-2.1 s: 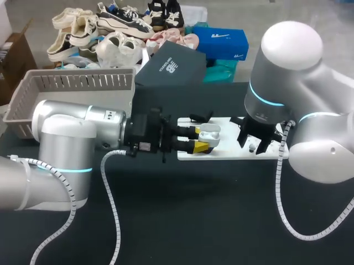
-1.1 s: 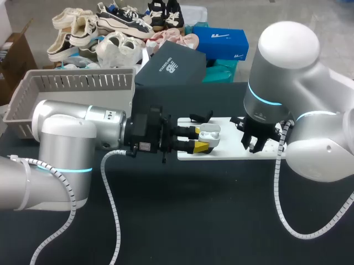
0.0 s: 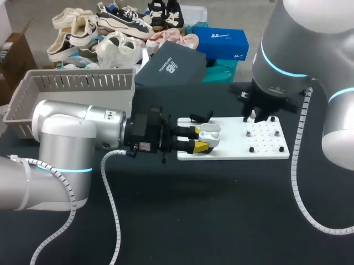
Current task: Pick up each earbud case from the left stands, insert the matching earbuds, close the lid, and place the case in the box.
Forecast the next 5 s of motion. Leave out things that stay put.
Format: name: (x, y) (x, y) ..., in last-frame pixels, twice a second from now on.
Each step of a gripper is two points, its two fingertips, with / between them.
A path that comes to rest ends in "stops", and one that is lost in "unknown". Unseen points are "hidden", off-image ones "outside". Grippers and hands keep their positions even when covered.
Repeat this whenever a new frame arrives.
white earbud: (253, 115) (229, 119) (218, 121) (213, 117) (211, 126) (207, 129) (208, 131) (208, 133) stops
robot's right gripper: (251, 118)/(256, 120) (224, 117)/(230, 117) (215, 123)/(220, 122) (212, 119)/(217, 119) (207, 127)/(212, 126) (204, 127)/(209, 126) (205, 131)/(210, 130) (205, 132)/(210, 131) stops

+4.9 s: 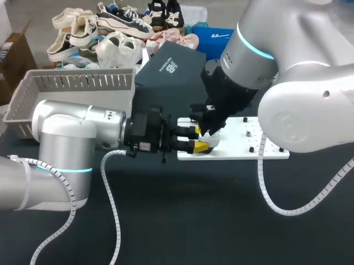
robot's right gripper: (204, 133)/(209, 133) (204, 135)/(209, 135) (197, 135)/(211, 133) (194, 134)/(217, 130) (207, 136)/(236, 131) (212, 139)/(241, 136) (212, 139)/(241, 135) (209, 137)/(239, 134) (217, 136)/(250, 134) (214, 139)/(248, 136) (211, 134)/(245, 131)

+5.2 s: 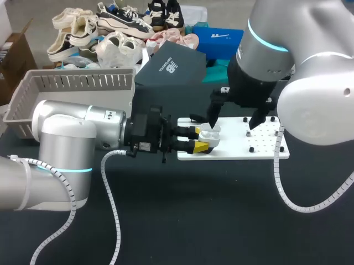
white earbud case: (209, 136) (209, 137) (209, 137) (209, 138) (198, 127) (186, 121) (171, 125) (188, 118) (177, 115) (148, 114) (123, 106)
robot's left gripper: (208, 138)/(208, 145) (208, 138)/(208, 145) (208, 138)/(208, 145) (208, 138)/(208, 145) (200, 129)/(200, 136) (184, 120)/(186, 127) (168, 127)/(172, 133) (184, 120)/(188, 126) (178, 117)/(182, 122) (145, 117)/(149, 122) (117, 112)/(121, 117)
robot's right gripper: (215, 127)/(250, 127) (217, 118)/(252, 123) (215, 125)/(249, 129) (218, 126)/(253, 130) (239, 121)/(275, 121) (266, 121)/(299, 120) stops

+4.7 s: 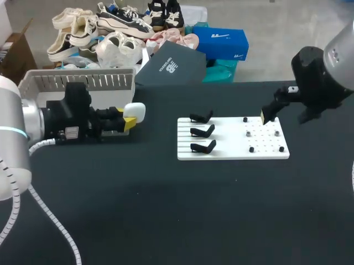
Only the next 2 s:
white earbud case: (134, 113) (116, 101) (105, 90) (102, 84) (115, 110)
robot's left gripper: (131, 115)/(135, 121) (112, 104)/(117, 109) (102, 92)/(107, 95) (96, 88)/(102, 90) (106, 82)/(120, 88)

